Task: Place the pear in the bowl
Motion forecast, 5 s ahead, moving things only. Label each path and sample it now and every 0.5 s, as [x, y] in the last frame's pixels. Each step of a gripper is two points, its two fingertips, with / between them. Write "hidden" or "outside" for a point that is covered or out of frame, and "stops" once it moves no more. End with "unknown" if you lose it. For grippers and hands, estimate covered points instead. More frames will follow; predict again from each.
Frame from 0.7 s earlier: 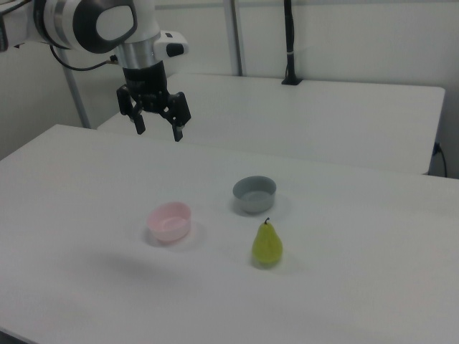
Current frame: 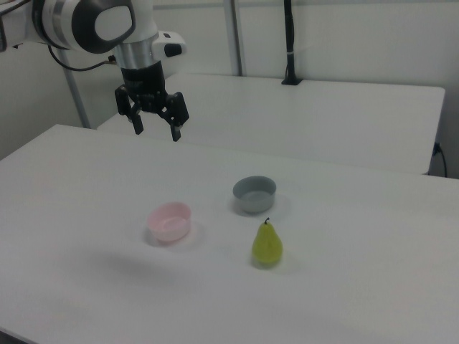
green pear: [267, 244] [267, 244] [267, 244] [267, 244] [267, 244] [267, 244] [267, 244] [253, 224] [240, 203] [226, 183] [198, 171]
gripper: [176, 139]/[142, 133] [179, 138]/[143, 135] [193, 143]/[153, 145] [227, 154]/[184, 157] [270, 190]/[227, 192] [282, 227]/[244, 224] [286, 240]/[250, 236] [278, 249]/[252, 245] [275, 238]/[249, 235] [243, 194]/[216, 189] [201, 157]/[173, 151]

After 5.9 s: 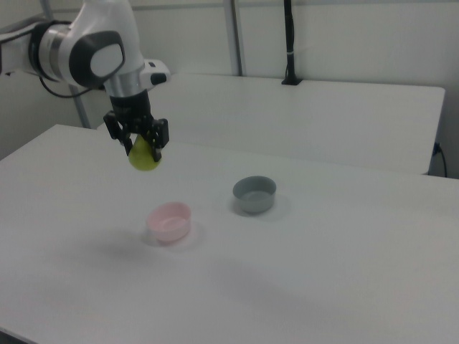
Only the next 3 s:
green pear: [144, 152] [152, 173] [160, 194] [169, 215] stops
gripper: [157, 159]/[133, 155] [165, 192]/[142, 189] [178, 213]/[156, 210] [181, 221]/[157, 217] [185, 206]/[156, 202] [180, 174]/[149, 170] [174, 149]/[142, 143]

